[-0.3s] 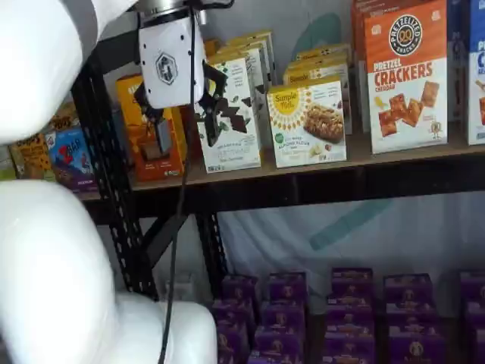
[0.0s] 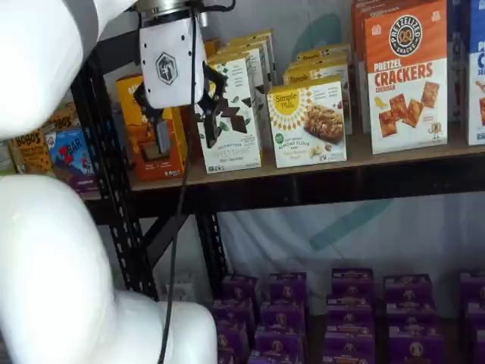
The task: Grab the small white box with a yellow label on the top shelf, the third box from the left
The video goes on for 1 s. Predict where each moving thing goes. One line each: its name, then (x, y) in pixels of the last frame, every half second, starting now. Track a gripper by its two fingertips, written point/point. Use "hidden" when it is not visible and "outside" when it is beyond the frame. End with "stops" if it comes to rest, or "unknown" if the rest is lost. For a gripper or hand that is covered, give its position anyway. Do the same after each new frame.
gripper: (166, 148)/(210, 145) (184, 148)/(227, 140) (221, 139)/(262, 128)

